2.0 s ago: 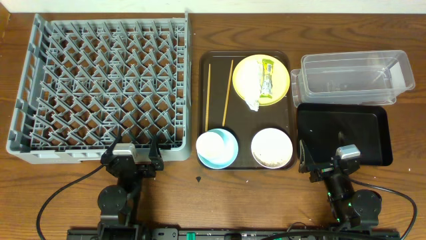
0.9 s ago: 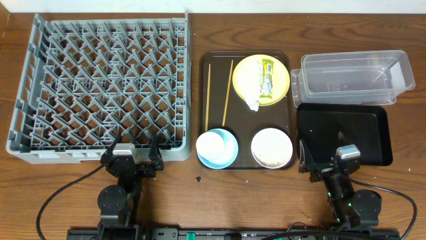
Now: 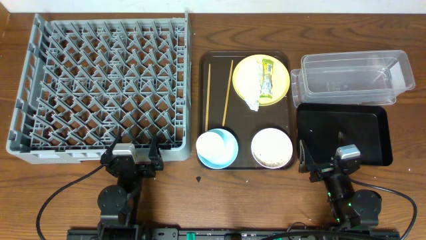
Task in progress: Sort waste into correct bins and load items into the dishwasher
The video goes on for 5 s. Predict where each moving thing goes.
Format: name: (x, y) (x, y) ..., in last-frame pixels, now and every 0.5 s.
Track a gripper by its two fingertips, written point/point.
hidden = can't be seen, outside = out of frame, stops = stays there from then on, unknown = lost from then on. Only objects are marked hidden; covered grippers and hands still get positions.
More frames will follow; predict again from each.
crumpled white napkin: (251, 85) (251, 85) (251, 85) (251, 85) (251, 85) (279, 84) (315, 83) (337, 82) stops
yellow-green snack wrapper: (267, 79) (267, 79) (267, 79) (268, 79) (268, 79) (269, 79) (269, 79) (270, 79) (291, 69) (337, 55) (347, 76)
robot's left gripper: (122, 137)/(155, 136) (137, 131)/(167, 137) (132, 116)/(164, 110) (136, 117)/(168, 111) stops
robot's right gripper: (302, 140)/(338, 133) (303, 139)/(335, 132) (301, 96)/(333, 96) (250, 78)/(274, 75) (247, 84)/(258, 82) (268, 70)/(268, 70) (333, 59)/(346, 69) (258, 68)/(276, 66) (266, 84)/(266, 84) (348, 58)/(350, 60) (316, 64)/(333, 72)

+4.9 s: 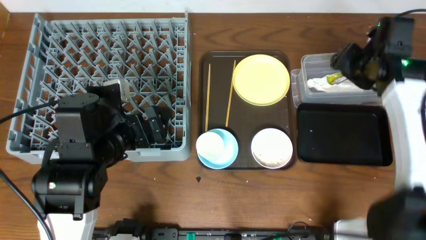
white cup: (210, 145) (210, 145) (221, 143) (221, 136) (216, 126) (191, 125) (152, 130) (114, 135) (109, 137) hidden hidden
white bowl: (272, 148) (272, 148) (272, 148) (272, 148) (272, 148) (272, 148) (272, 148) (272, 148) (272, 148) (274, 149) (275, 140)
rice food scraps: (272, 151) (272, 151) (272, 151) (272, 151) (272, 151) (272, 151) (272, 151) (272, 151) (272, 151) (273, 152) (275, 143)
robot's left gripper: (136, 118)/(168, 111) (136, 118)/(168, 111) (137, 117)/(168, 111) (178, 101)/(197, 99) (209, 118)/(211, 125) (209, 121)/(214, 123) (124, 138)/(143, 125) (92, 142)/(109, 125) (103, 136)/(125, 114) (123, 129)/(154, 123) (124, 129)/(155, 122)
robot's right gripper: (332, 58)/(348, 69) (235, 131)/(249, 127) (227, 148)/(228, 147) (237, 93)/(237, 93) (218, 108)/(218, 108) (217, 109)/(221, 91) (239, 119)/(252, 111) (222, 136)/(238, 123) (238, 133)/(255, 128) (254, 153)/(254, 153) (255, 139)/(255, 139)

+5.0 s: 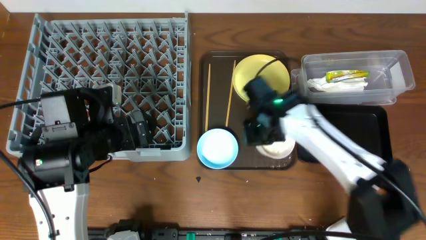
white bowl: (275, 140) (315, 115) (328, 115) (331, 117) (330, 117) (311, 124) (292, 131) (273, 139) (267, 138) (262, 137) (262, 137)
rice food scraps: (275, 143) (319, 123) (333, 140) stops
robot's left gripper: (124, 129)/(155, 122) (124, 129)/(155, 123) (124, 130)/(155, 123) (124, 130)/(155, 123) (124, 131)/(155, 124) (124, 132)/(155, 125) (125, 134)/(155, 127) (128, 137)/(158, 129) (141, 137)/(169, 132) (162, 130)/(193, 133) (191, 114)/(217, 116)
robot's right gripper: (255, 139)/(255, 139) (303, 109)/(303, 109) (322, 114)/(322, 114) (326, 113)/(326, 113) (326, 112)/(326, 112) (324, 114)/(324, 114) (308, 122)/(308, 122) (256, 141)/(256, 141) (237, 136)/(254, 131) (247, 126)/(256, 124) (262, 143)/(262, 143)

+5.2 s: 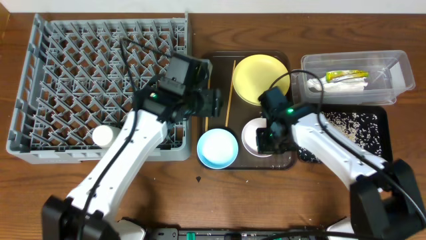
wooden chopstick: (230, 93) (230, 93) (230, 94) (227, 92) (208, 84) (175, 81) (177, 88) (180, 97) stops
wooden chopstick: (208, 97) (208, 97) (208, 97) (208, 97) (208, 97) (208, 97) (208, 97) (208, 97) (211, 97) (219, 95) (211, 90)
robot's left gripper: (198, 101)/(221, 103) (213, 102)/(231, 106) (223, 105)/(233, 108) (225, 108)/(226, 109) (203, 79)/(204, 79) (171, 95)/(173, 95) (175, 85)/(186, 86) (208, 91)/(218, 94) (206, 93)/(216, 96) (219, 98)/(226, 100) (213, 93)/(215, 94)
robot's right gripper: (266, 150)/(266, 150) (275, 123)/(289, 120) (277, 126)/(292, 125) stops

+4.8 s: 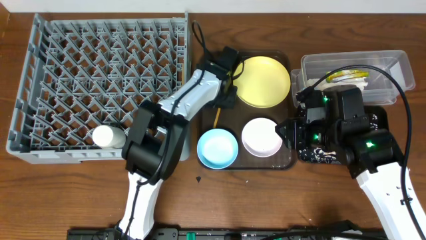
white bowl: (262, 137) (262, 137) (262, 137) (262, 137) (262, 137) (262, 137) (233, 109) (175, 84) (125, 76) (135, 76) (145, 89)
wooden chopstick: (222, 95) (190, 80) (175, 96) (175, 102) (176, 106) stops
robot's left gripper: (220, 101)/(221, 101) (188, 71)/(189, 71) (172, 91)/(175, 91) (178, 89)/(188, 89) (230, 111)/(246, 116) (244, 132)/(251, 134) (230, 112)/(231, 113) (132, 72)/(133, 73) (116, 69)/(117, 70) (129, 73)/(135, 76) (140, 80)/(150, 87)
robot's right gripper: (277, 128)/(291, 127) (277, 128)/(290, 127) (277, 129)/(290, 127) (276, 129)/(291, 127) (316, 130)/(333, 138) (335, 127)/(358, 145) stops

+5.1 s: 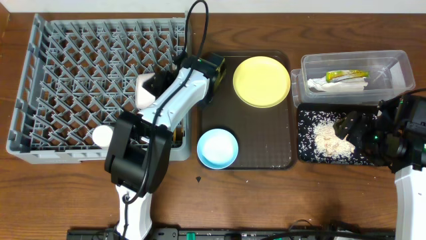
light blue bowl: (218, 149) (218, 149) (220, 149) (238, 143) (239, 143) (205, 130) (149, 109) (93, 88) (89, 81) (100, 83) (110, 89)
robot's left gripper: (144, 85)/(155, 92) (202, 103)/(205, 104) (234, 142)/(235, 142) (248, 150)/(254, 152) (215, 139)/(227, 141) (213, 146)/(214, 146) (117, 82)/(118, 82) (73, 78)/(74, 78) (79, 80)/(80, 80) (93, 78)/(103, 81) (111, 72)/(128, 73)

